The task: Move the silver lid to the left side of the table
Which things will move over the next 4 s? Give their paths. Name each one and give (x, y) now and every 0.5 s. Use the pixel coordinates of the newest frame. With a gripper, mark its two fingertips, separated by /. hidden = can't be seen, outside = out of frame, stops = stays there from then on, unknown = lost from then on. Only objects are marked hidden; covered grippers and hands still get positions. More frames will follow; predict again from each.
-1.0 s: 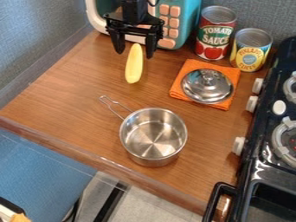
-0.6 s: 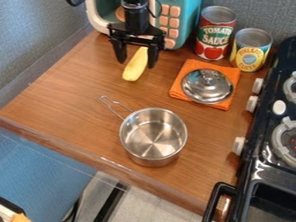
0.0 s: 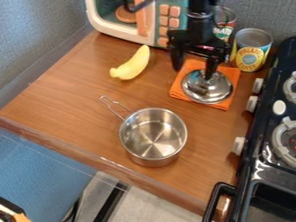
silver lid: (207, 86) (207, 86) (207, 87) (203, 74) (199, 61) (116, 60) (51, 61) (48, 93) (54, 94)
black robot gripper: (177, 70)/(208, 78) (189, 74)/(219, 83) (195, 80)/(219, 86) (193, 68)/(211, 72) (192, 57)/(203, 59) (108, 57)/(119, 58) (43, 57)/(54, 58) (42, 89)/(53, 91) (47, 89)/(57, 92)

